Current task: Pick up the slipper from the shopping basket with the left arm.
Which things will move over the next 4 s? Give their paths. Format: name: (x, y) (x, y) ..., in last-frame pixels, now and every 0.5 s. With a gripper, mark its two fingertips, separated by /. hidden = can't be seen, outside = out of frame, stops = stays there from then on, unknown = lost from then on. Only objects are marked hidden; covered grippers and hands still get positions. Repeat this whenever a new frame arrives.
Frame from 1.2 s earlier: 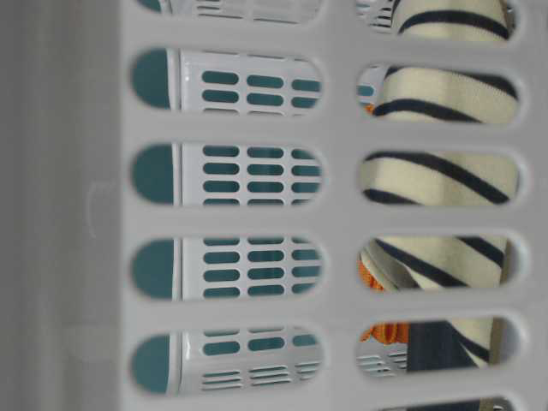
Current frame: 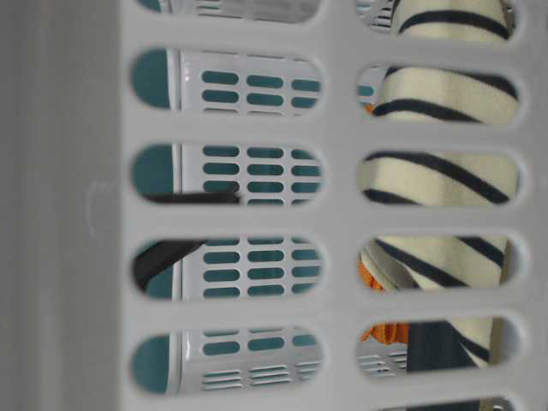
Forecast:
cream slipper with navy stripes: (445, 210) (445, 210) (448, 212) (349, 212) (91, 221) stops
black robot gripper: (241, 199)/(237, 188) (368, 178)/(347, 170) (450, 185)/(419, 178) (413, 188)/(401, 180) outside outside outside outside outside

